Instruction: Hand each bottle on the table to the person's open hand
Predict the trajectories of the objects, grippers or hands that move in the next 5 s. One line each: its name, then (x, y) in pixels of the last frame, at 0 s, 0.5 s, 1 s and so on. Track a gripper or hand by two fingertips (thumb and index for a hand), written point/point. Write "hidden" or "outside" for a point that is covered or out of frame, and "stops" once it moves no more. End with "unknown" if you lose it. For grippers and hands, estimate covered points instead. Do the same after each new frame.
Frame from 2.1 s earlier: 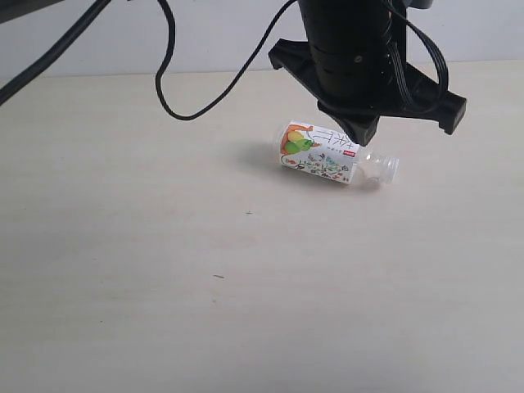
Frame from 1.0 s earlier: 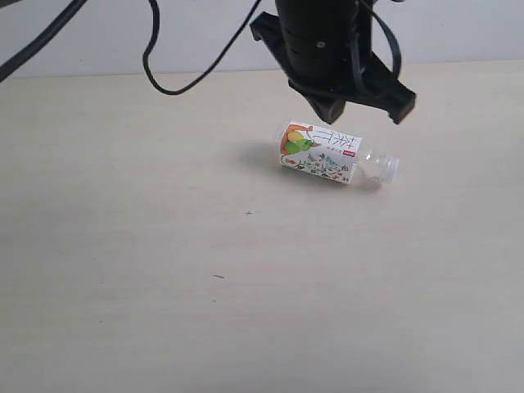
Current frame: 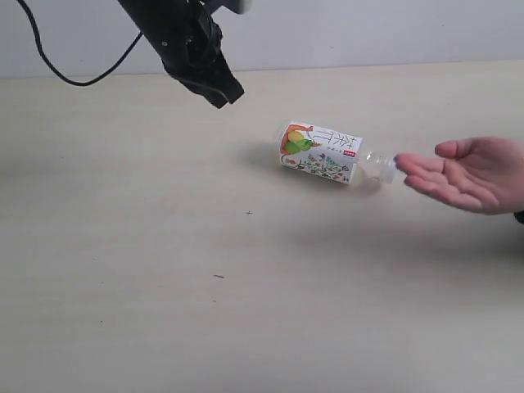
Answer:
clear plastic bottle with fruit label: (334, 155) (334, 155) (334, 155) (334, 155) (334, 155) (334, 155) (334, 155) (334, 155) (334, 155) (335, 157) (336, 127)
person's hand: (436, 150)/(396, 158) (429, 162)/(388, 171) (434, 162)/(391, 174) (435, 162)/(392, 174) (437, 164)/(392, 175) (437, 165)/(391, 175) (436, 166)/(391, 176) (436, 166)/(391, 176) stops
robot's left gripper: (237, 102)/(238, 103) (245, 93)/(245, 93) (268, 74)/(269, 74) (286, 92)/(283, 103) (316, 95)/(299, 152) (346, 114)/(329, 171) (350, 109)/(334, 164) (348, 115)/(334, 170) (346, 125)/(332, 179) (343, 135)/(331, 184) (337, 111)/(339, 157)

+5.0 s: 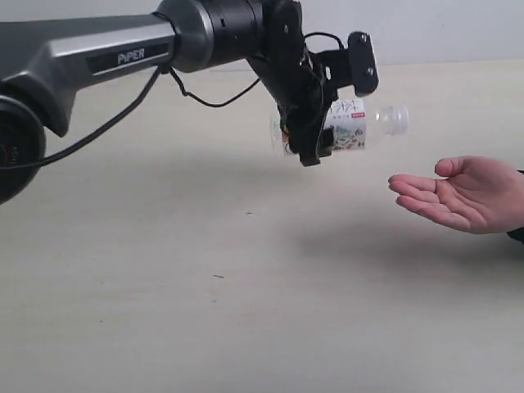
clear plastic bottle with fruit label: (336, 127) (345, 90) (410, 133) (443, 148) (457, 172) (469, 192) (474, 193) (479, 194) (517, 156) hidden hidden
person's hand: (436, 169)/(389, 179) (432, 166)/(386, 180) (433, 166)/(387, 180) (436, 168)/(388, 180) (446, 174)/(395, 189) (455, 179)/(401, 196) (457, 177)/(399, 196) (463, 175)/(402, 192) (522, 150)/(490, 166) outside outside
robot's left gripper: (337, 111)/(339, 157) (325, 89)/(375, 115) (402, 140)/(483, 139) (435, 171)/(516, 156) (448, 208)/(522, 188) (458, 208)/outside (453, 205)/outside (453, 195)/outside (468, 138)/outside (449, 105)/(450, 105) (395, 136)/(396, 136)

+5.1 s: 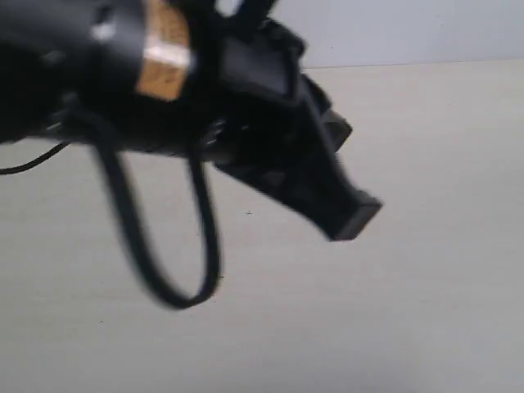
robot's left gripper: (368, 143)/(369, 144) (126, 130)/(126, 131) (107, 136)/(107, 136) outside outside outside outside stops

